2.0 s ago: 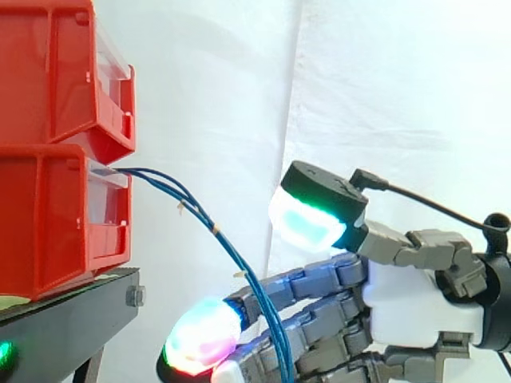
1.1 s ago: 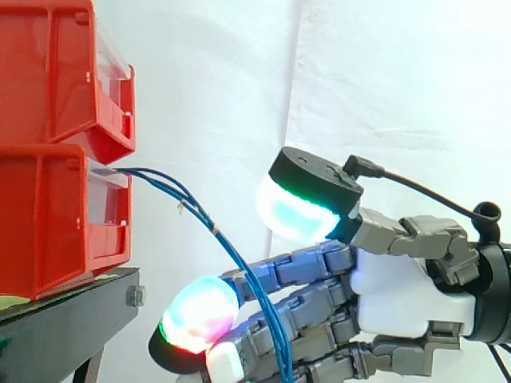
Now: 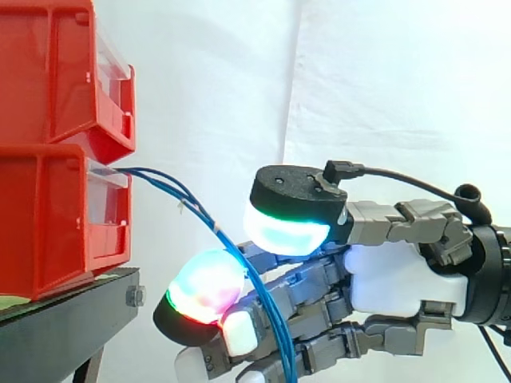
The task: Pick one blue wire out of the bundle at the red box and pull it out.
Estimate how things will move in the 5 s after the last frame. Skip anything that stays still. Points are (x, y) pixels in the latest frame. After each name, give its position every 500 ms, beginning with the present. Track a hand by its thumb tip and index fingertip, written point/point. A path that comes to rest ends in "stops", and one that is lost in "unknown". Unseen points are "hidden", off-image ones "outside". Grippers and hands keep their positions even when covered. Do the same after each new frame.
blue wire: (229, 248) (229, 248) (229, 248) (231, 247) (233, 244) (244, 236) (259, 222) (278, 218) (292, 210) (298, 207) (300, 207)
blue wire with yellow tags: (231, 247) (231, 247) (231, 247) (232, 245) (235, 242) (246, 234) (261, 217) (279, 215) (292, 207) (298, 204) (301, 202)
blue wire with a yellow tag: (228, 249) (228, 249) (228, 249) (230, 247) (233, 243) (245, 236) (261, 219) (279, 216) (292, 209) (298, 207) (301, 205)
five-fingered robot hand: (268, 244)/(216, 263) (264, 244)/(217, 265) (260, 243)/(218, 267) (254, 236)/(214, 255) (248, 223)/(205, 235) (259, 190)/(211, 223) (259, 203)/(228, 207) (284, 206)/(255, 211) (296, 185)/(270, 212) (304, 188)/(276, 211) (326, 202)/(279, 209)

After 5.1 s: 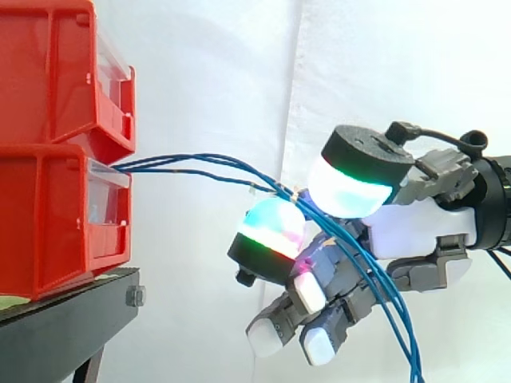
blue wire: (300, 207) (299, 207) (295, 193) (300, 196) (305, 205) (314, 200) (317, 203) (318, 207) (322, 208) (325, 210) (331, 208)
blue wire with yellow tags: (301, 201) (299, 205) (292, 187) (299, 191) (299, 200) (303, 194) (305, 194) (306, 196) (310, 197) (313, 199) (319, 198)
blue wire with a yellow tag: (301, 204) (299, 207) (294, 191) (300, 195) (300, 202) (306, 196) (308, 197) (310, 201) (314, 202) (317, 203) (322, 202)
five-fingered robot hand: (331, 205)/(279, 209) (303, 196)/(279, 208) (331, 208)/(282, 198) (304, 170)/(283, 200) (312, 198)/(288, 208) (310, 174)/(294, 202) (318, 184)/(298, 205) (328, 196)/(303, 210) (337, 184)/(307, 213) (346, 173)/(311, 216) (353, 169)/(315, 215)

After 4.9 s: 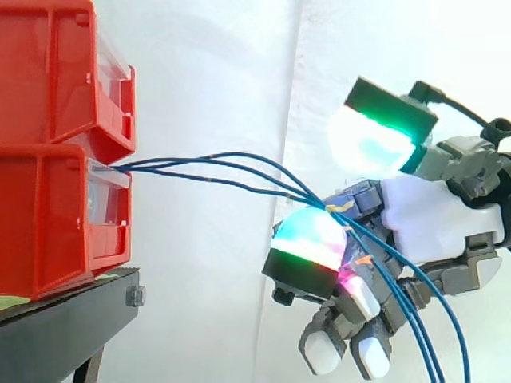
blue wire: (328, 211) (340, 199) (359, 178) (359, 178) (365, 167) (368, 162) (365, 166) (363, 171) (348, 178) (340, 180) (339, 178)
blue wire with yellow tags: (316, 200) (328, 190) (347, 173) (347, 173) (354, 162) (358, 155) (354, 157) (350, 158) (334, 164) (328, 166) (330, 166)
blue wire with a yellow tag: (319, 204) (331, 192) (348, 175) (348, 175) (356, 163) (359, 157) (356, 159) (352, 162) (337, 168) (331, 171) (332, 170)
five-fingered robot hand: (354, 164)/(314, 219) (350, 190)/(319, 201) (365, 160)/(330, 182) (359, 162)/(331, 183) (369, 158)/(342, 172) (372, 155)/(347, 167) (361, 153)/(343, 168) (351, 151)/(340, 170) (347, 143)/(327, 178) (346, 144)/(322, 181) (345, 152)/(323, 179)

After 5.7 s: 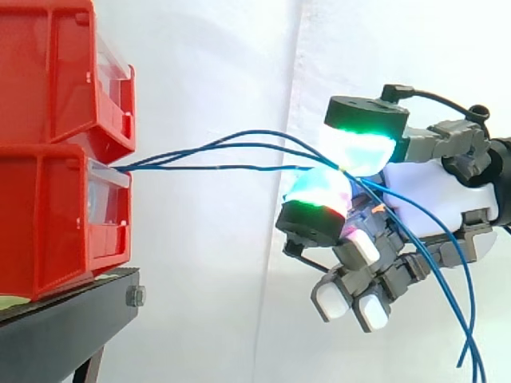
blue wire: (339, 175) (337, 174) (336, 174) (335, 174) (334, 171) (334, 167) (335, 166) (337, 166) (339, 165) (332, 167) (327, 168)
blue wire with yellow tags: (333, 165) (323, 169) (314, 173) (304, 176) (297, 177) (293, 180) (283, 185) (258, 198) (234, 210) (239, 211) (242, 212)
blue wire with a yellow tag: (335, 168) (335, 168) (336, 168) (336, 168) (338, 166) (342, 164) (322, 173) (273, 196) (224, 219) stops
five-fingered robot hand: (345, 164)/(325, 176) (347, 164)/(325, 176) (348, 164)/(326, 175) (352, 159)/(326, 175) (355, 150)/(327, 174) (359, 157)/(331, 172) (373, 154)/(333, 172) (366, 155)/(332, 172) (359, 156)/(332, 172) (340, 159)/(333, 173) (332, 160)/(333, 174)

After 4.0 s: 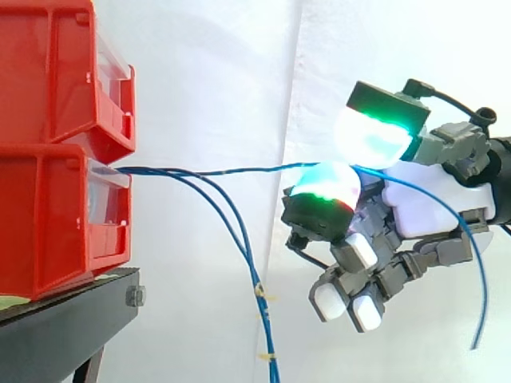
blue wire: (339, 165) (332, 167) (327, 168) (323, 167) (326, 167) (330, 166) (316, 165) (327, 167) (324, 167) (313, 165) (314, 137)
five-fingered robot hand: (359, 156)/(332, 172) (340, 159)/(333, 173) (332, 160)/(333, 174) (332, 160)/(334, 173) (338, 160)/(335, 173) (332, 156)/(335, 173) (330, 157)/(336, 173) (341, 157)/(337, 175) (339, 157)/(337, 174) (335, 159)/(337, 173) (331, 136)/(322, 147)

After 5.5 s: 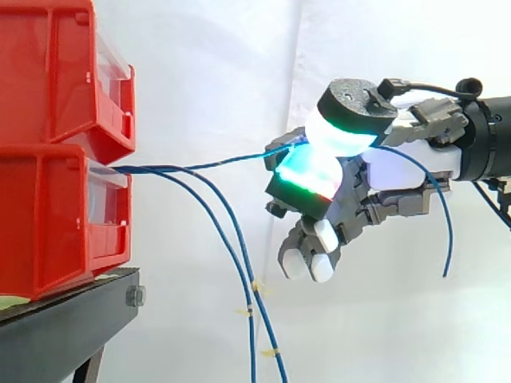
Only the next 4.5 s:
blue wire: (311, 142) (299, 156) (297, 140) (279, 159) (275, 175) (282, 178) (287, 175) (289, 177) (290, 180) (296, 181)
blue wire with yellow tags: (232, 214) (236, 215) (240, 212) (240, 217) stops
five-fingered robot hand: (327, 144)/(315, 153) (328, 158)/(316, 165) (331, 144)/(319, 151) (318, 161)/(310, 167) (316, 179)/(309, 184) (323, 181)/(315, 188) (328, 176)/(321, 185) (325, 174)/(322, 187) (322, 173)/(323, 189) (322, 166)/(323, 189)

